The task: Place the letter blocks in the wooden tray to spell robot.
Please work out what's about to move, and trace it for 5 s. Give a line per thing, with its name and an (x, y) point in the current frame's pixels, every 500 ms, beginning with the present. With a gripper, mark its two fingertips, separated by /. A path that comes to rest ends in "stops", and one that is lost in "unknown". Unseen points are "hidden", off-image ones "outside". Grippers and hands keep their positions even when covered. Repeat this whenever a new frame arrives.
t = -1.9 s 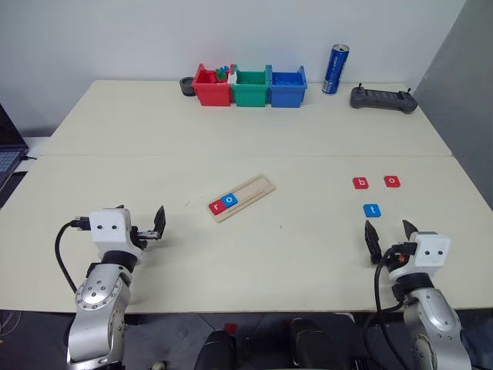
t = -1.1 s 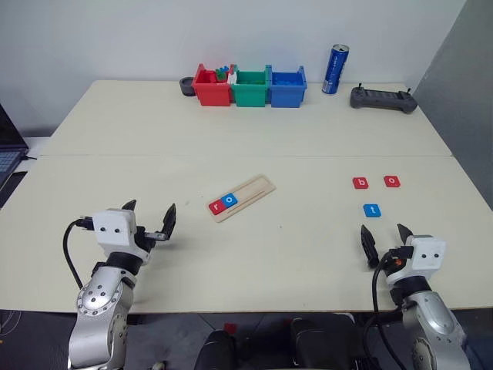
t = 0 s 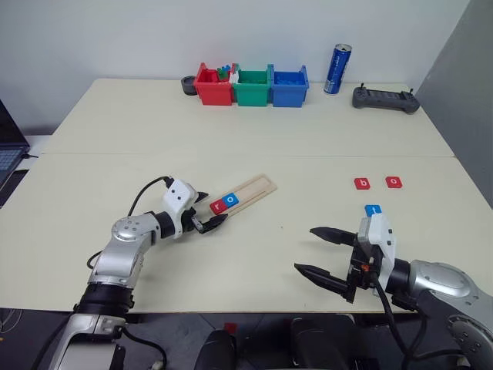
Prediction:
wooden tray: (242, 198) (242, 197) (248, 204) (257, 216) (281, 245) (287, 252) (286, 252) (286, 252) (284, 251) stops
red letter r block: (218, 207) (219, 207) (223, 212) (230, 222) (250, 241) (256, 246) (255, 246) (254, 246) stops
blue letter o block: (230, 200) (230, 200) (236, 206) (245, 217) (266, 241) (272, 247) (271, 247) (271, 247) stops
red letter b block: (362, 183) (361, 183) (362, 184) (363, 184) (365, 185) (366, 185) (365, 185) (364, 184) (361, 183) (359, 186) (350, 227)
left gripper: (209, 194)/(229, 214) (216, 194)/(234, 215) (221, 200)/(235, 224) (229, 211)/(236, 238) (252, 230)/(249, 260) (259, 232)/(253, 265) (252, 224)/(250, 259) (232, 221)/(234, 257) (232, 220)/(234, 260) (228, 225)/(229, 265) (230, 228)/(228, 269)
right gripper: (293, 264)/(309, 230) (292, 265)/(306, 229) (293, 264)/(307, 226) (296, 266)/(309, 227) (330, 286)/(344, 249) (339, 287)/(354, 250) (344, 269)/(360, 234) (350, 206)/(380, 193) (345, 185)/(380, 181) (348, 186)/(371, 184) (341, 227)/(359, 225)

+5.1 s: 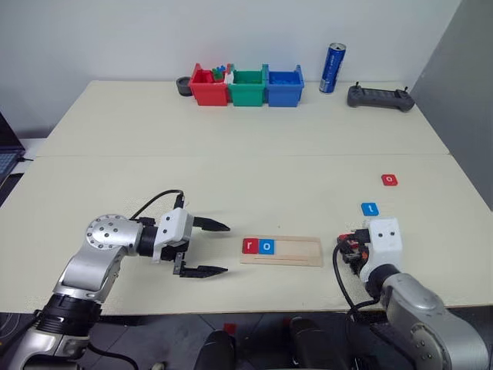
red letter b block: (347, 240) (348, 242) (349, 243) (344, 242) (337, 242) (307, 244) (289, 246) (287, 249) (286, 249) (284, 249) (277, 248)
right gripper: (338, 240)/(356, 238) (335, 217)/(373, 214) (335, 247)/(352, 219) (337, 252)/(345, 228) (332, 251)/(333, 233) (301, 252)/(303, 235) (282, 255)/(285, 235) (283, 264)/(285, 231) (295, 255)/(296, 238) (295, 252)/(296, 248) (285, 249)/(286, 246)

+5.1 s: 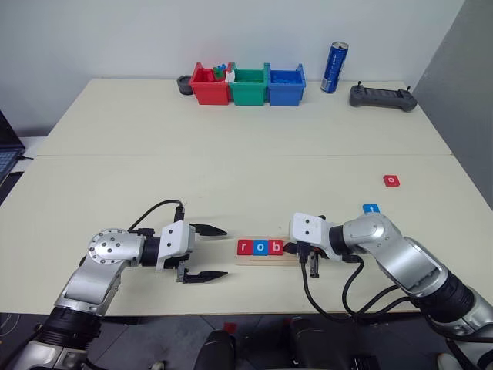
red letter o block: (391, 180) (391, 180) (389, 180) (387, 178) (374, 189) (348, 218) (344, 238) (344, 239) (344, 240) (333, 239) (310, 243)
left gripper: (227, 234)/(229, 273) (228, 234)/(229, 272) (230, 227)/(231, 267) (232, 227)/(233, 265) (233, 227)/(234, 267) (234, 227)/(234, 267) (236, 226)/(235, 266) (236, 228)/(235, 267) (236, 229)/(235, 268) (233, 231)/(233, 271) (229, 231)/(228, 272)
right gripper: (283, 249)/(284, 246) (297, 232)/(304, 229) (372, 172)/(404, 171) (374, 177)/(397, 175) (362, 187)/(381, 185) (334, 214)/(355, 212) (335, 236)/(352, 233) (336, 242)/(348, 232) (337, 248)/(344, 230) (328, 248)/(332, 231) (306, 252)/(309, 234)

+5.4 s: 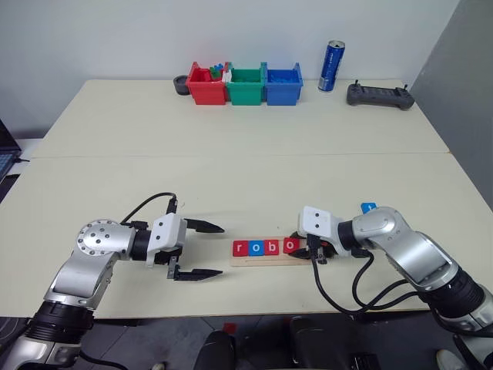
left gripper: (225, 231)/(223, 272) (227, 227)/(226, 267) (229, 229)/(228, 269) (230, 228)/(229, 268) (231, 228)/(230, 268) (231, 227)/(230, 267) (230, 227)/(230, 267) (231, 227)/(231, 267) (232, 227)/(232, 267) stops
right gripper: (287, 254)/(290, 236) (284, 260)/(286, 229) (280, 238)/(283, 217) (281, 234)/(283, 225) (280, 237)/(281, 233) (284, 241)/(286, 238) (293, 248)/(295, 245) (290, 248)/(292, 245) (325, 219)/(342, 205) (355, 210)/(380, 204) (355, 211)/(376, 208)

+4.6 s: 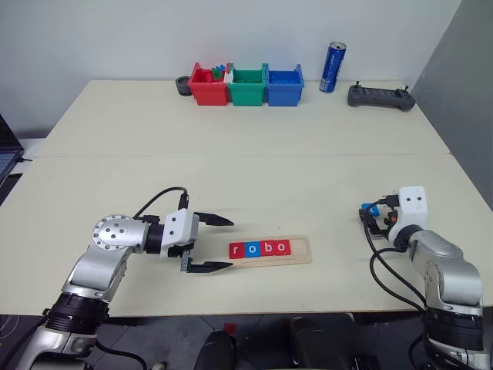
blue letter t block: (371, 210) (365, 219) (358, 231) (350, 244) (349, 242) (338, 242) (305, 247) (302, 248) stops
right gripper: (360, 210)/(386, 207) (353, 212)/(375, 208) (342, 215)/(368, 209) (331, 218)/(362, 210) (341, 257)/(353, 232) (335, 251)/(340, 234) (304, 257)/(306, 238) (300, 256)/(301, 238) (300, 254)/(301, 234) (300, 247)/(300, 226) (307, 250)/(308, 237)

